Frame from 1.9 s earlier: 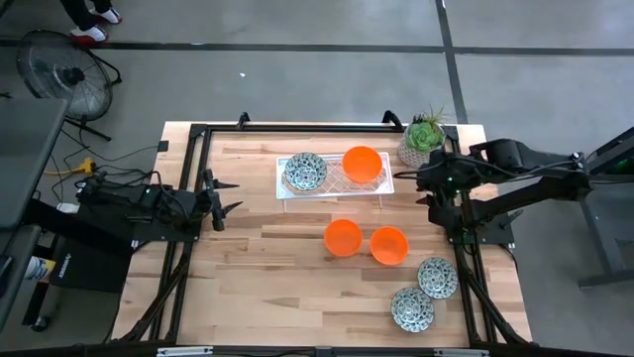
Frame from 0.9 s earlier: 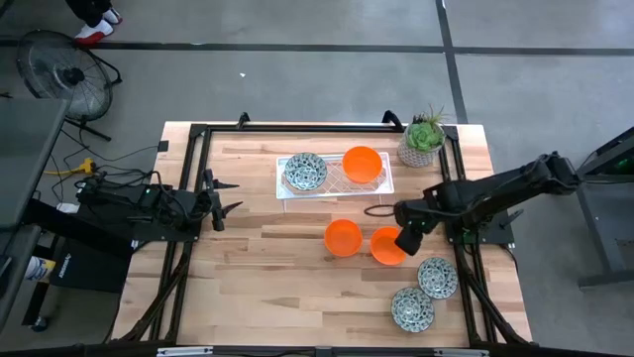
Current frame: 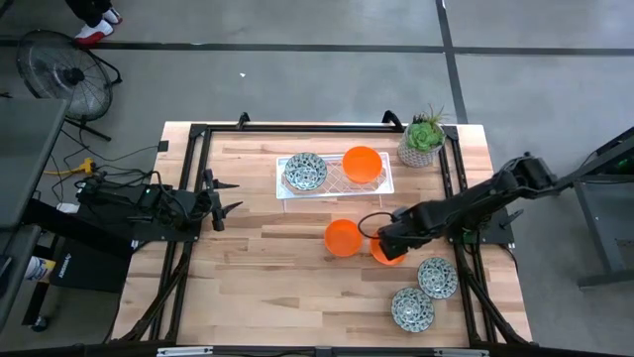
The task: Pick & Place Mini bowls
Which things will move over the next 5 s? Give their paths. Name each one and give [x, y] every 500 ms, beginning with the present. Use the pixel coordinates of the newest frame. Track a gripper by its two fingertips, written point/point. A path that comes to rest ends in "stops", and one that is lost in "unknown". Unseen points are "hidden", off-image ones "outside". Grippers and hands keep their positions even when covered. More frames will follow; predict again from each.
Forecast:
orange bowl: [389, 245] [387, 246] [384, 247] [381, 251] [378, 258] [380, 236] [379, 209] [371, 187] [363, 165] [360, 157] [361, 158]
robot's right gripper: [401, 248]/[411, 243] [396, 251]/[405, 248] [395, 250]/[401, 248] [397, 251]/[399, 251] [393, 255]/[393, 255] [399, 234]/[399, 234] [390, 197]/[390, 197] [382, 165]/[382, 165] [372, 152]/[372, 152] stops

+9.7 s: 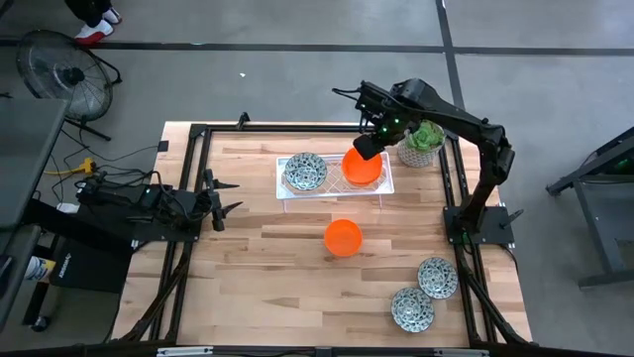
robot's right gripper: [373, 151]/[381, 147] [377, 157]/[381, 154] [371, 156]/[371, 156] [370, 158]/[371, 158] [367, 151]/[372, 148] [373, 172]/[381, 163] [374, 217]/[375, 203] [361, 253]/[357, 239] [339, 269]/[336, 257] [334, 264]/[336, 253] [330, 258]/[337, 250]

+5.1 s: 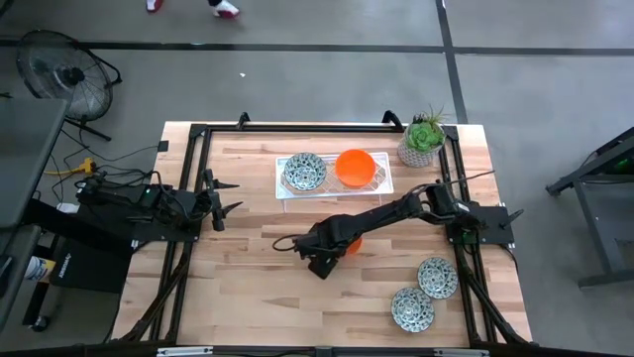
orange bowl: [343, 237] [343, 237] [346, 243] [345, 243] [354, 219] hidden [355, 165] stops
robot's right gripper: [330, 259]/[337, 251] [333, 256]/[334, 255] [335, 261]/[335, 261] [334, 263]/[334, 263] [338, 240]/[338, 240] [337, 202]/[337, 202] [339, 180]/[339, 180] [341, 177]/[341, 177] [368, 178]/[368, 178] [373, 182]/[373, 182] [365, 180]/[365, 180]

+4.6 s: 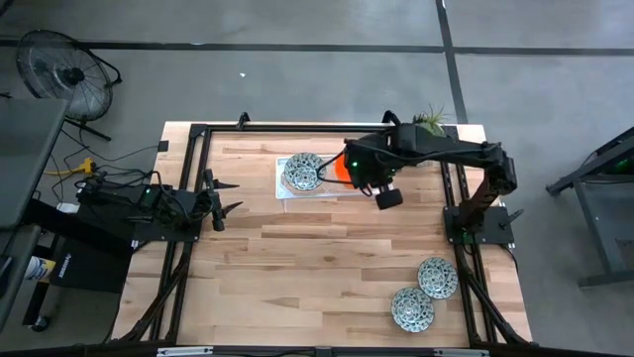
robot's right gripper: [371, 180]/[371, 180] [363, 181]/[363, 181] [363, 181]/[363, 181] [362, 186]/[359, 179] [362, 183]/[358, 172] [363, 180]/[362, 176] [363, 177]/[363, 177] [358, 178]/[358, 178] [355, 183]/[355, 183] [352, 180]/[352, 180] [372, 192]/[372, 192]

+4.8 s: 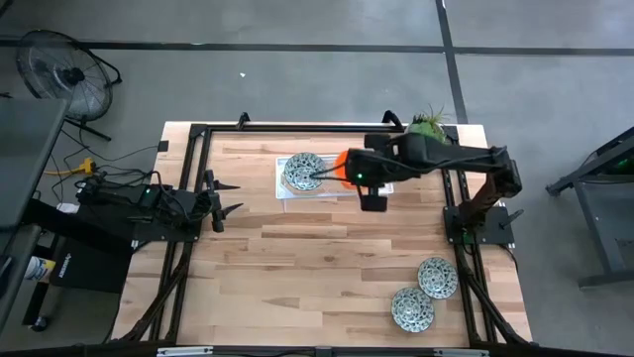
blue patterned bowl: [437, 278] [437, 278] [437, 278] [437, 278] [437, 278] [437, 278] [437, 277] [440, 268] [433, 256] [417, 229] hidden
robot's right gripper: [362, 175]/[362, 175] [376, 218]/[376, 218] [396, 253]/[396, 253] [403, 269]/[403, 268] [411, 269]/[425, 266] [414, 274]/[429, 272] [409, 275]/[422, 274] [416, 274]/[417, 274] [414, 263]/[414, 263] [396, 240]/[396, 240] [362, 209]/[363, 208]

